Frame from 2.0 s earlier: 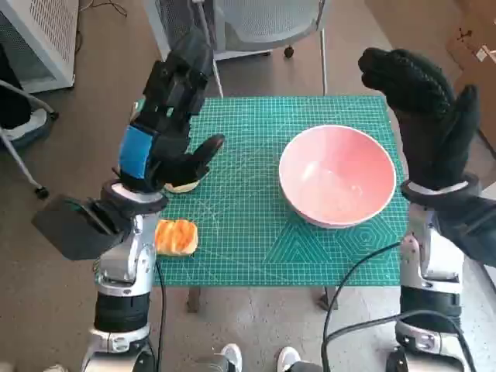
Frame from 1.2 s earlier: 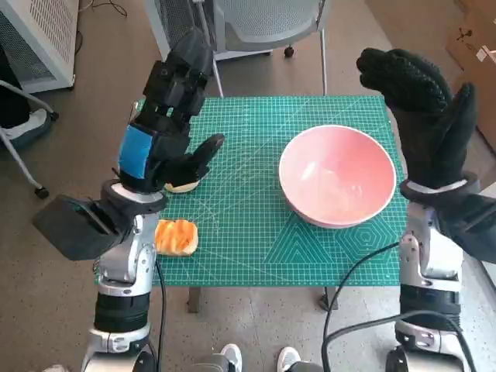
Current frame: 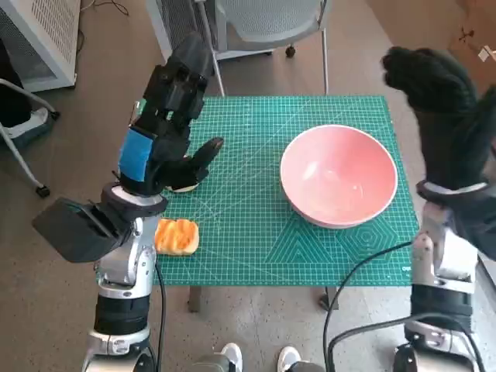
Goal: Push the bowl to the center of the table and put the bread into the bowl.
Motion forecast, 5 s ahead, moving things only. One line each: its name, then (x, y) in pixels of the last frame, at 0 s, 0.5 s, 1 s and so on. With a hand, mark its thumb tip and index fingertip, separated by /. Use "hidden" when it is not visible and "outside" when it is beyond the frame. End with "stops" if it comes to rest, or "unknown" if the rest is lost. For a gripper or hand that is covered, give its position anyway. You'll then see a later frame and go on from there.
pink bowl: (337, 176) (337, 176) (337, 176) (337, 176) (331, 177) (316, 180) (298, 185) (288, 187) stops
left robot hand: (221, 140)/(195, 33) (219, 140)/(194, 35) (216, 142)/(191, 39) (214, 144)/(188, 43) (210, 146)/(182, 46) (203, 148)/(171, 49) (196, 153)/(160, 54) (189, 157)/(148, 61) (182, 160)/(137, 65) (179, 160)/(132, 66) (184, 162)/(140, 66)
right robot hand: (494, 88)/(388, 57) (494, 101)/(425, 65) (482, 107)/(423, 85) (470, 113)/(422, 106) (448, 116)/(409, 118) (415, 115)/(379, 118) (381, 108)/(347, 113) (353, 96)/(319, 103) (336, 89)/(303, 97) (372, 59)/(327, 61) (457, 27)/(360, 16)

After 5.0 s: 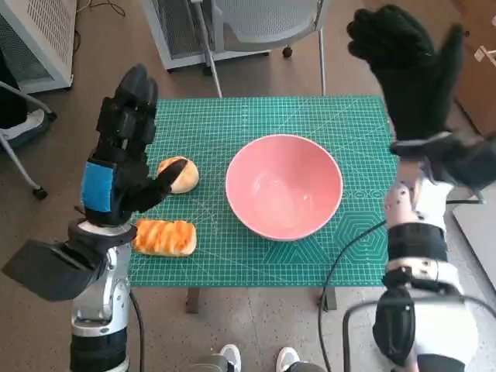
long striped bread: (166, 236) (166, 236) (166, 236) (166, 236) (166, 236) (166, 236) (165, 238) (176, 225) (196, 202) (215, 178) (258, 177)
left robot hand: (184, 162)/(140, 66) (177, 181)/(147, 74) (150, 227)/(153, 126) (142, 252)/(158, 169) (148, 264)/(174, 198) (157, 260)/(179, 207) (163, 258)/(178, 215) (174, 244)/(190, 202) (191, 221)/(212, 177) (209, 198)/(234, 152) (249, 197)/(279, 155)
right robot hand: (457, 27)/(360, 16) (481, 84)/(363, 57) (481, 91)/(363, 61) (471, 88)/(356, 61) (459, 86)/(347, 64) (454, 87)/(342, 67) (456, 88)/(340, 67) (459, 89)/(342, 67) (459, 91)/(343, 68) (460, 93)/(345, 70) (463, 100)/(347, 73)

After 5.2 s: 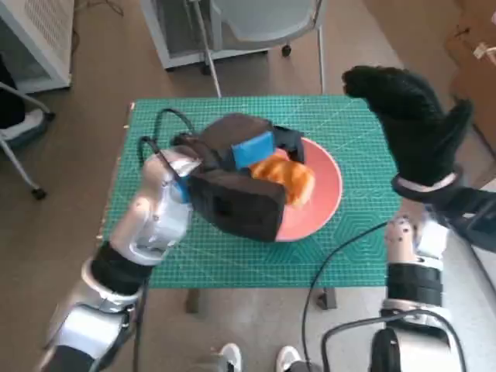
long striped bread: (277, 178) (281, 183) (279, 189) (286, 184) (283, 198) (281, 209) stops
left robot hand: (267, 198)/(298, 159) (274, 201)/(303, 160) (267, 201)/(303, 147) (242, 193)/(289, 126) (194, 187)/(224, 113) (157, 185)/(175, 107) (165, 192)/(190, 122) (175, 193)/(204, 130) (181, 193)/(203, 134) (177, 196)/(194, 153) (173, 188)/(188, 153)
right robot hand: (465, 103)/(349, 75) (480, 105)/(360, 74) (478, 103)/(359, 72) (471, 105)/(355, 74) (468, 105)/(352, 75) (464, 105)/(350, 77) (461, 105)/(347, 79) (466, 104)/(350, 78) (479, 103)/(357, 77) (486, 106)/(363, 78) (485, 108)/(362, 78)

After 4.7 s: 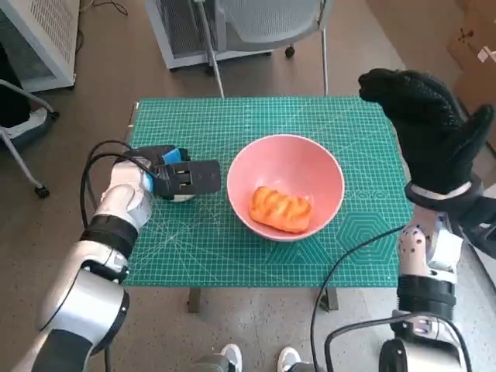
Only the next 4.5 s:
round bread bun: (178, 183) (178, 168) (183, 155) (197, 144) (247, 146) (283, 166) (288, 170) stops
left robot hand: (174, 198)/(188, 162) (173, 182)/(188, 146) (177, 172)/(194, 134) (189, 164)/(210, 123) (232, 164)/(263, 125) (264, 181)/(302, 146) (272, 185)/(309, 146) (277, 171)/(311, 110) (257, 140)/(274, 64) (221, 97)/(212, 11)
right robot hand: (487, 108)/(364, 78) (484, 108)/(361, 78) (483, 109)/(361, 79) (481, 110)/(359, 80) (476, 113)/(354, 83) (482, 118)/(360, 84) (493, 123)/(373, 82) (494, 128)/(384, 76) (494, 106)/(395, 53) (494, 66)/(406, 19)

